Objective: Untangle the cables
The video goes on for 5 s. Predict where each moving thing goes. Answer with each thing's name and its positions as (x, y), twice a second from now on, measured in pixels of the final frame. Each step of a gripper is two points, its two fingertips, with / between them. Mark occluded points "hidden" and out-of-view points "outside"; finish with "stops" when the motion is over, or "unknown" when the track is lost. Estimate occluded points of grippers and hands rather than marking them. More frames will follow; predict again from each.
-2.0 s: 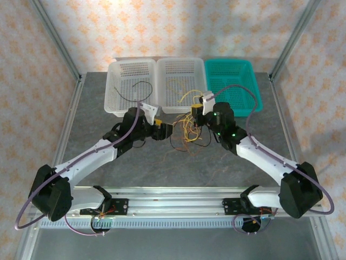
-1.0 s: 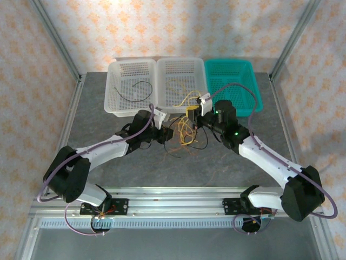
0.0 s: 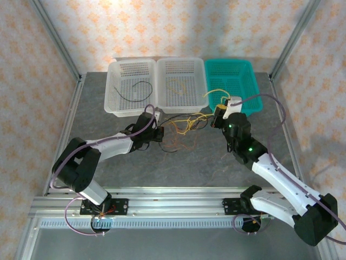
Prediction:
long yellow cable: (204, 114) (213, 117) (222, 120) (227, 122) (234, 125) (234, 126) (216, 117) (199, 113) (212, 114) (224, 115) (231, 116)
short yellow cable: (188, 124) (192, 127) (195, 129) (199, 131) (201, 133) (200, 135) (199, 132) (195, 129) (189, 123) (196, 122) (204, 123)
black cable: (173, 129) (174, 132) (174, 134) (176, 135) (177, 136) (177, 137) (177, 136) (180, 132) (167, 129) (158, 131) (153, 134)
black cable: (197, 122) (202, 122) (206, 123) (210, 126) (213, 128) (212, 129) (208, 127) (200, 124) (202, 118) (204, 118) (205, 121)
thin orange-red cable: (172, 134) (174, 135) (176, 136) (178, 137) (179, 138) (179, 140) (179, 139) (183, 135) (170, 127) (158, 130) (149, 136)
thin orange-red cable: (187, 140) (188, 142) (190, 144) (193, 146) (196, 148) (195, 149) (192, 144) (192, 140) (180, 127) (174, 127) (172, 129)
robot's left gripper: (162, 131)/(162, 131) (159, 132)/(159, 132) (160, 132)/(161, 132) (162, 132)/(163, 132) (164, 133)/(164, 133) (164, 135)/(164, 135) (165, 135)/(165, 135) (177, 128)/(177, 129) (158, 122)/(158, 122) (130, 129)/(131, 129) (139, 132)/(140, 132)
robot's right gripper: (220, 106)/(220, 106) (236, 113)/(236, 113) (245, 118)/(245, 118) (253, 123)/(253, 123) (259, 129)/(259, 129) (259, 131)/(259, 131) (231, 108)/(231, 108) (204, 114)/(204, 114) (235, 113)/(235, 113) (267, 126)/(267, 126) (246, 113)/(246, 113)

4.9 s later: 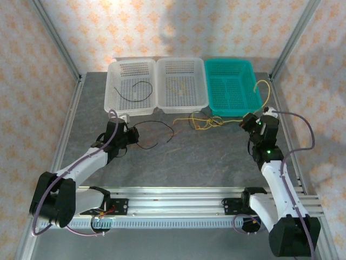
long yellow cable: (231, 115) (229, 120) (226, 125) (229, 126) (227, 133) stops
short yellow cable: (204, 122) (204, 127) (204, 132) stops
black cable: (153, 133) (155, 138) (157, 142) stops
black cable: (204, 120) (208, 126) (211, 133) stops
thin orange-red cable: (148, 135) (151, 137) (153, 139) (154, 139) (152, 139) (154, 131) (161, 118) (175, 111) (182, 108) (213, 91) (221, 87)
robot's left gripper: (136, 132)/(137, 132) (140, 126)/(150, 124) (134, 131)/(147, 130) (134, 138)/(144, 137) (139, 134)/(140, 134) (141, 123)/(141, 123) (149, 105)/(149, 105) (168, 100)/(168, 100) (176, 100)/(177, 101) (145, 98)/(159, 98) (125, 130)/(137, 128)
robot's right gripper: (249, 115)/(249, 115) (248, 105)/(248, 105) (247, 124)/(247, 124) (245, 131)/(250, 134) (250, 123)/(265, 133) (228, 113)/(248, 119) (202, 107)/(218, 103) (185, 116)/(192, 106) (184, 107)/(184, 107) (216, 90)/(216, 90) (239, 70)/(239, 70)

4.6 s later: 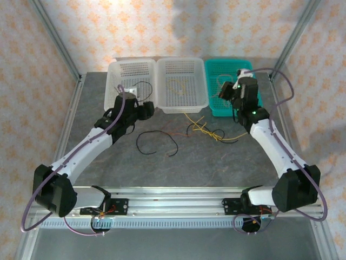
black cable: (157, 142) (157, 142) (157, 142) (157, 142) (158, 141) (155, 139) (132, 102) (126, 79) (135, 82) (135, 85) (135, 87)
robot's left gripper: (137, 106)/(151, 105) (126, 133)/(137, 131) (128, 139)/(137, 138) (133, 137)/(138, 137) (137, 138)/(141, 138) (138, 139)/(138, 139) (123, 105)/(123, 105) (115, 75)/(116, 75) (119, 80)/(127, 76) (118, 100)/(130, 94) (117, 115)/(129, 109)
robot's right gripper: (226, 84)/(226, 84) (236, 70)/(238, 71) (230, 75)/(241, 80) (223, 88)/(234, 92) (224, 96)/(235, 100) (227, 100)/(237, 104) (204, 112)/(215, 112) (185, 129)/(195, 127) (180, 135)/(190, 132) (169, 127)/(179, 126) (167, 126)/(174, 125)

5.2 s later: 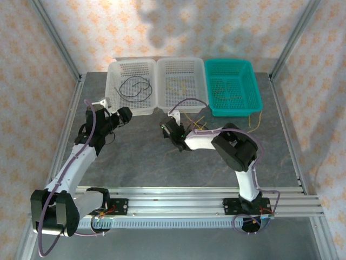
long yellow cable: (227, 133) (227, 133) (227, 134) (226, 134) (226, 134) (226, 134) (224, 134) (217, 132) (211, 131) (191, 132) (183, 131)
short yellow cable: (206, 131) (206, 131) (205, 131) (204, 132) (204, 132) (204, 132) (203, 132) (199, 133) (196, 133) (181, 132) (177, 130)
black cable: (211, 133) (211, 133) (210, 134) (209, 135) (209, 135) (210, 135) (209, 135) (208, 134) (207, 132) (194, 133) (190, 132)
thin orange-red cable: (174, 129) (177, 124) (198, 111) (220, 98) (223, 97) (227, 96) stops
robot's left gripper: (118, 116)/(129, 111) (134, 119)/(145, 116) (156, 123)/(168, 122) (177, 119)/(189, 120) (186, 111)/(199, 111) (185, 118)/(198, 120) (187, 127)/(198, 135) (194, 129)/(200, 136) (191, 138)/(192, 138) (177, 139)/(177, 139) (173, 134)/(173, 134)
robot's right gripper: (169, 125)/(171, 125) (173, 111)/(173, 111) (188, 86)/(188, 86) (223, 47)/(223, 47) (246, 18)/(246, 18) (239, 33)/(245, 35) (234, 64)/(250, 70) (240, 81)/(257, 87) (237, 99)/(250, 104) (210, 122)/(220, 123) (198, 128)/(207, 129)

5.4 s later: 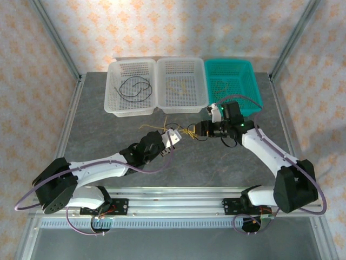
long yellow cable: (180, 129) (179, 128) (170, 123) (167, 124) (176, 131) (176, 132) (176, 131) (176, 129) (176, 125) stops
short yellow cable: (176, 128) (170, 126) (157, 121) (156, 122) (164, 133) (164, 136) (162, 135) (164, 132) (169, 124) (171, 120) (169, 120)
black cable: (188, 131) (205, 130) (227, 117) (229, 93) (184, 86) (146, 83) (140, 88) (136, 91) stops
robot's left gripper: (173, 133)/(173, 133) (169, 131)/(169, 131) (147, 125)/(147, 126) (152, 131)/(152, 131) (157, 138)/(157, 138) (156, 145)/(156, 145) (155, 143)/(155, 143) (159, 133)/(160, 133) (164, 124)/(164, 125) (169, 124)/(169, 124) (170, 125)/(170, 125)
robot's right gripper: (195, 130)/(202, 130) (208, 123)/(208, 123) (247, 113)/(247, 113) (243, 84)/(243, 84) (199, 71)/(199, 71) (154, 62)/(154, 62) (143, 67)/(151, 68) (176, 69)/(186, 67) (189, 112)/(196, 109) (186, 121)/(192, 116) (185, 125)/(190, 120)

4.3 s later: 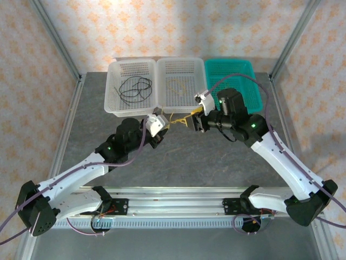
long yellow cable: (176, 122) (176, 122) (176, 122) (176, 122) (158, 142) (165, 143) (173, 139) (177, 134) (182, 124) (183, 119) (182, 117)
short yellow cable: (172, 120) (170, 120) (168, 120) (166, 120) (144, 115) (155, 116) (165, 114) (172, 110) (180, 101) (181, 97) (181, 96)
robot's left gripper: (168, 124)/(168, 124) (169, 124)/(169, 124) (170, 125)/(170, 126) (162, 124)/(162, 124) (146, 116)/(146, 116) (157, 114)/(157, 114) (166, 109)/(166, 109) (166, 109)/(166, 109) (154, 108)/(163, 117) (174, 115)/(185, 125) (186, 103)/(194, 111)
robot's right gripper: (186, 119)/(192, 114) (186, 124)/(191, 119) (186, 123)/(187, 122) (195, 115)/(195, 115) (222, 110)/(222, 110) (188, 118)/(199, 112) (179, 109)/(189, 98) (178, 99)/(178, 99) (194, 85)/(194, 85) (196, 83)/(196, 83) (200, 81)/(200, 81)

